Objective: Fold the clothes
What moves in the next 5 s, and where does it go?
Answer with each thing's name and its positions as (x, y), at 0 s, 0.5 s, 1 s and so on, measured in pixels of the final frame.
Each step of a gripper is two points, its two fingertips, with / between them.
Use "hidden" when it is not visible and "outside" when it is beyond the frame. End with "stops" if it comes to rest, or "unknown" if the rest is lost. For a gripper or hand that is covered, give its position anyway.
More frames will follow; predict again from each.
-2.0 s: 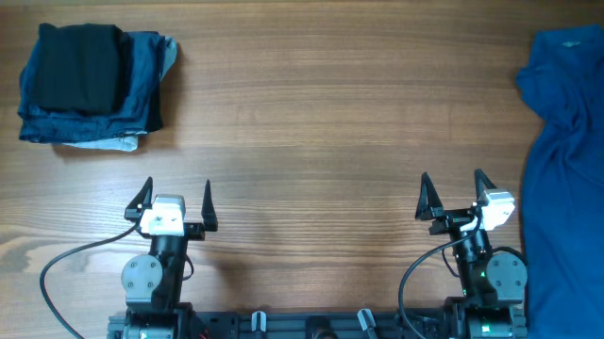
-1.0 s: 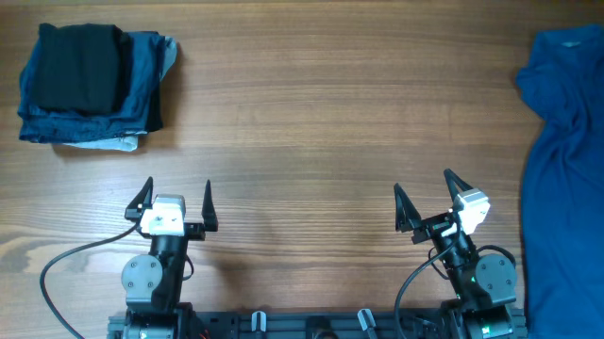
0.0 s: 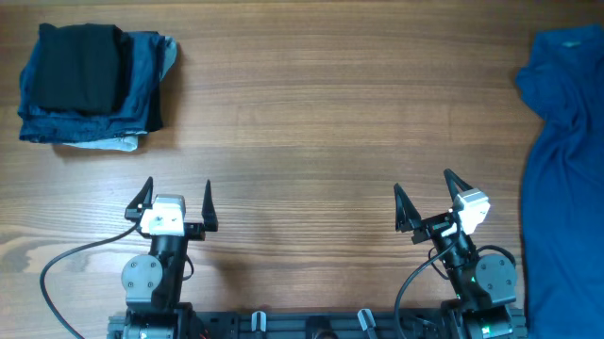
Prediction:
robot's right gripper: (398, 186)/(443, 172) (399, 185)/(444, 172) (412, 178)/(458, 169) (438, 121)/(499, 118) (422, 118)/(472, 120) (420, 127)/(467, 129) (440, 113)/(488, 121) (526, 82)/(528, 82) (526, 99)/(527, 100) (532, 95)/(532, 95) (534, 100)/(534, 100)

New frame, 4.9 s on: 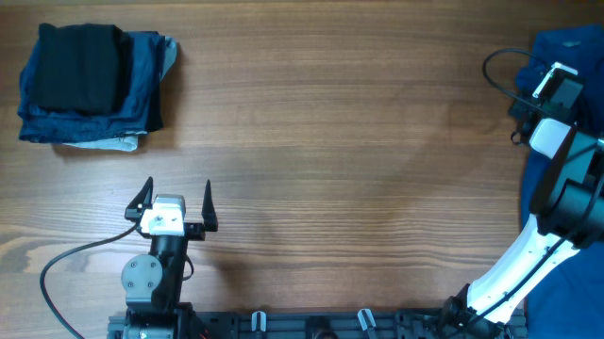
blue polo shirt: (578, 177) (531, 159) (489, 149) (486, 148) stops
robot's left gripper: (153, 179)/(205, 181) (153, 179)/(205, 181) (153, 179)/(205, 181) (153, 179)/(205, 181) (153, 179)/(205, 181) (153, 179)/(205, 181) (157, 165)/(213, 176) (218, 33)/(267, 57) (317, 59)/(348, 90) (325, 74)/(346, 99) (327, 94)/(328, 95)
robot's right gripper: (535, 100)/(535, 100) (397, 88)/(398, 89) (293, 115)/(300, 115) (425, 58)/(466, 75) (425, 58)/(466, 75) (425, 58)/(466, 75) (461, 86)/(461, 87) (538, 99)/(541, 101) (527, 85)/(567, 113) stops

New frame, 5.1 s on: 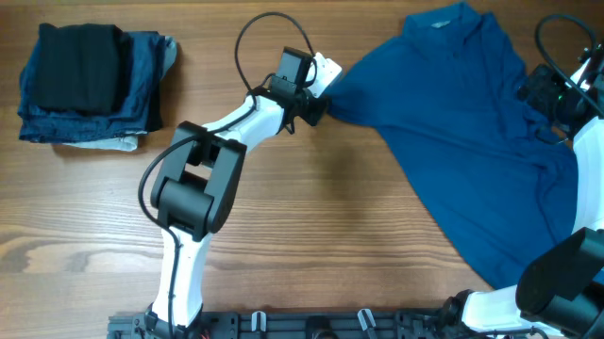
blue polo shirt: (482, 147) (425, 153) (394, 159) (393, 159) (393, 159) (364, 154) (359, 153) (359, 153) (359, 152) (362, 147) (365, 142)
robot's left gripper: (322, 98)/(322, 99) (239, 145)/(239, 145) (212, 132)/(214, 132) (267, 84)/(267, 84) (295, 102)/(295, 102) (239, 94)/(239, 94) (232, 93)/(236, 93) (232, 93)/(240, 92) stops
robot's right gripper: (526, 85)/(567, 113) (526, 85)/(567, 113) (530, 78)/(571, 107) (490, 106)/(513, 127) (453, 148)/(466, 156) (445, 177)/(462, 188) (442, 154)/(458, 160) (408, 141)/(421, 140) (409, 144)/(410, 144) (453, 74)/(453, 74) (474, 54)/(507, 53)

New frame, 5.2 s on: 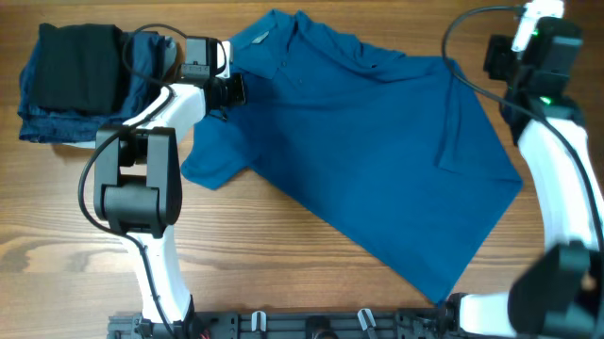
blue polo shirt: (366, 140) (366, 140) (370, 135) (376, 127) (377, 126) (377, 127) (379, 126) (381, 126) (382, 125) (387, 126) (391, 127)
robot's left gripper: (232, 93)/(246, 91) (232, 93)/(247, 91) (232, 93)/(247, 91) (232, 93)/(247, 91) (230, 102)/(244, 100) (238, 118)/(253, 116) (239, 118)/(252, 116) (240, 120)/(253, 118) (233, 107)/(247, 105) (201, 116)/(218, 110) (213, 152)/(232, 144)
robot's right gripper: (501, 41)/(545, 45) (449, 150)/(468, 156) (450, 158)/(450, 158) (489, 120)/(490, 120) (477, 130)/(482, 132) (475, 129)/(476, 129) (540, 85)/(540, 85) (567, 69)/(597, 78) (474, 140)/(474, 140) (449, 217)/(449, 217) (492, 200)/(496, 206)

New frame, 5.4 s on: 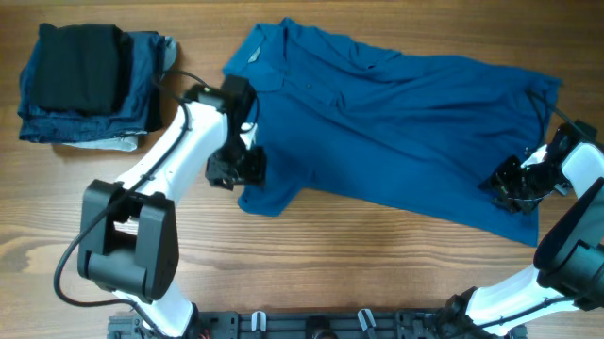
blue polo shirt: (394, 127) (394, 127) (383, 134) (383, 134) (383, 134) (383, 134) (381, 137) (378, 139) (375, 141) (371, 144) (365, 153)
robot's left gripper: (233, 188)/(260, 187) (244, 195)/(248, 195) (193, 170)/(212, 162) (211, 185)/(232, 179) (213, 206)/(231, 200) (228, 196)/(228, 196) (230, 206)/(231, 206) (247, 244)/(247, 244) (271, 97)/(271, 97) (250, 155)/(250, 155) (245, 55)/(249, 55)
robot's right gripper: (480, 187)/(489, 200) (479, 186)/(488, 198) (480, 187)/(488, 197) (481, 185)/(490, 196) (483, 181)/(493, 193) (484, 178)/(495, 191) (485, 177)/(496, 190) (511, 133)/(525, 149) (484, 111)/(516, 137) (490, 98)/(523, 123) (490, 98)/(523, 123)

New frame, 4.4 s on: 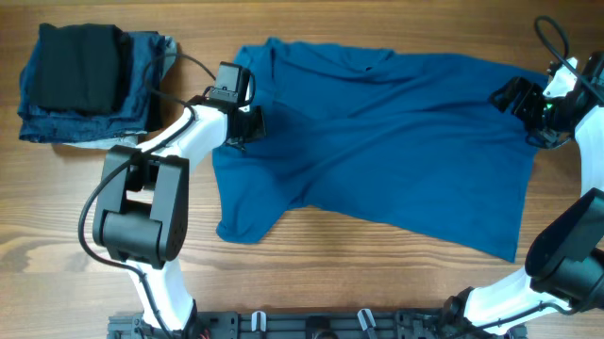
blue polo shirt: (372, 142) (365, 153) stops
robot's left gripper: (253, 134)/(253, 134) (242, 132)/(249, 131) (278, 69)/(278, 69) (302, 84)/(311, 86) (310, 74)/(322, 89) (318, 82)/(328, 96) (323, 82)/(332, 96) (317, 74)/(326, 87) (324, 84)/(326, 87) (306, 49)/(306, 49) (255, 0)/(280, 6)

